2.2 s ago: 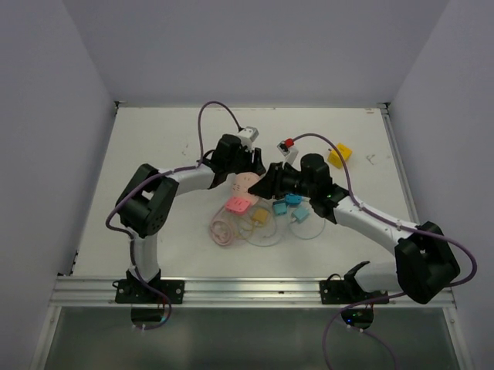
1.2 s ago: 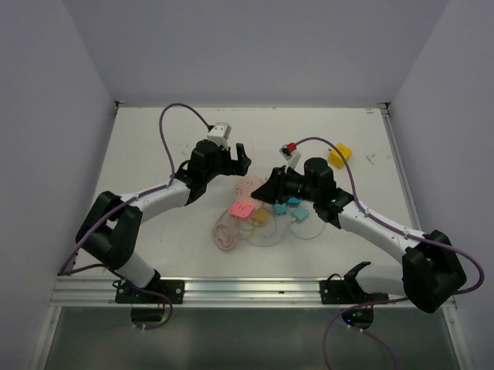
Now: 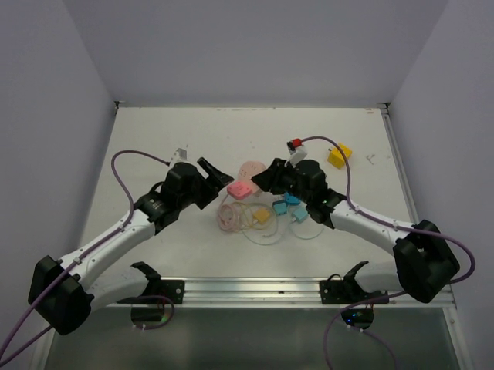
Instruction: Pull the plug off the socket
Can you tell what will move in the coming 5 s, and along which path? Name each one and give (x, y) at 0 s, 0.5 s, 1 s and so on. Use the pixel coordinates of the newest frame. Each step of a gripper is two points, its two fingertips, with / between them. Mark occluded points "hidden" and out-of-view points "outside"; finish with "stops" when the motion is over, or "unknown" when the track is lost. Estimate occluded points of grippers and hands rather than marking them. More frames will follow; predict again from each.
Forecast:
round pink socket with cord: (252, 176) (250, 176) (250, 178) (246, 180) (251, 182) (267, 185) (254, 178) (240, 188) (241, 192) (241, 190) (238, 179)
pink square plug: (239, 190) (239, 189) (238, 189) (234, 191) (225, 186) (211, 173) (210, 170) (228, 170) hidden hidden (255, 197)
robot's left gripper: (218, 193)/(232, 179) (230, 190)/(236, 184) (230, 187)/(233, 184) (227, 191)/(229, 187) (221, 190)/(223, 187) (204, 171)/(206, 168) (205, 168)/(208, 165) (228, 171)/(231, 170) (244, 188)/(247, 187) (249, 194)/(257, 193) (241, 192)/(259, 190)
robot's right gripper: (253, 177)/(259, 177) (250, 178)/(256, 179) (250, 181)/(257, 182) (249, 184)/(255, 184) (244, 182)/(250, 183) (266, 186)/(273, 188) (254, 181)/(261, 180) (242, 191)/(247, 186) (245, 193)/(249, 189) (246, 193)/(250, 188) (240, 184)/(243, 179)

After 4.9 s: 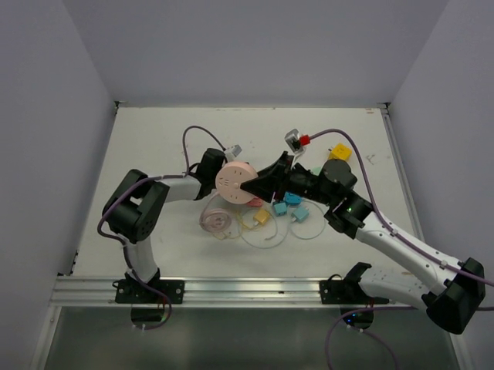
round pink socket with cord: (236, 182) (242, 172) (269, 141) (309, 118) (329, 112) (338, 124) (344, 137) stops
robot's left gripper: (245, 193)/(261, 192) (221, 167)/(241, 165) (161, 173)/(185, 165) (161, 188)/(185, 182) (163, 188)/(187, 183) (164, 187)/(188, 182) (165, 187)/(189, 182) (164, 184)/(188, 180) (158, 180)/(183, 176) (125, 167)/(156, 161) (124, 173)/(155, 167)
robot's right gripper: (242, 184)/(245, 179) (241, 174)/(245, 169) (267, 142)/(273, 140) (324, 113)/(331, 117) (324, 107)/(329, 111) (338, 125)/(343, 130) (335, 130)/(354, 144) (351, 123)/(374, 139) (387, 128)/(418, 145) (398, 154)/(435, 166) (401, 167)/(438, 178)

